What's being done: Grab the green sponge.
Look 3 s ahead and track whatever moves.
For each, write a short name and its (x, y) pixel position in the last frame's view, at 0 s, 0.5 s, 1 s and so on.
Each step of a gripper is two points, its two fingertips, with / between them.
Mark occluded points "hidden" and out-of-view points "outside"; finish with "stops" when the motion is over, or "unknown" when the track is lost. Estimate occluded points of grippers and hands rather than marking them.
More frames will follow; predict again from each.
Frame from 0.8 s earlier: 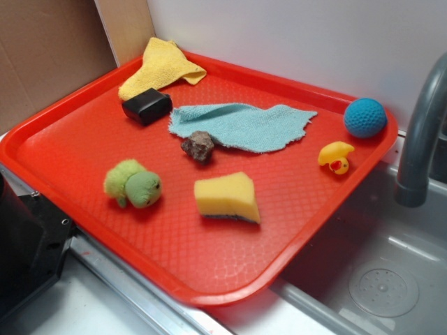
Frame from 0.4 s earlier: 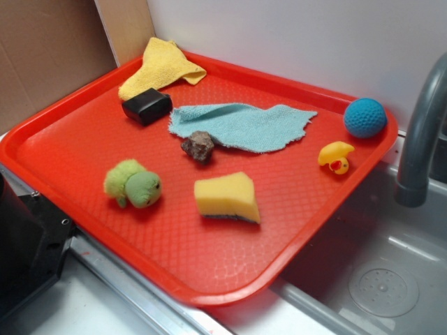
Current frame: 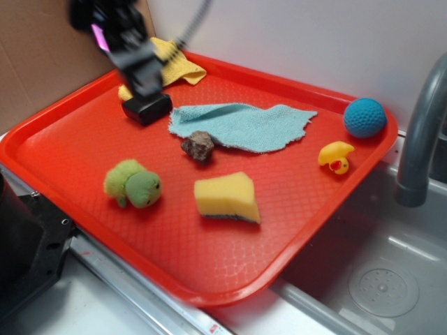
yellow and green sponge: (227, 198) (227, 198) (218, 198) (187, 168) (100, 68) (78, 27) (64, 3)
robot's right gripper: (128, 57)/(155, 87) (208, 175)/(220, 217) (223, 202)/(232, 239) (197, 186)/(204, 208) (104, 85)/(117, 94) (56, 32)/(76, 34) (59, 1)/(81, 4)

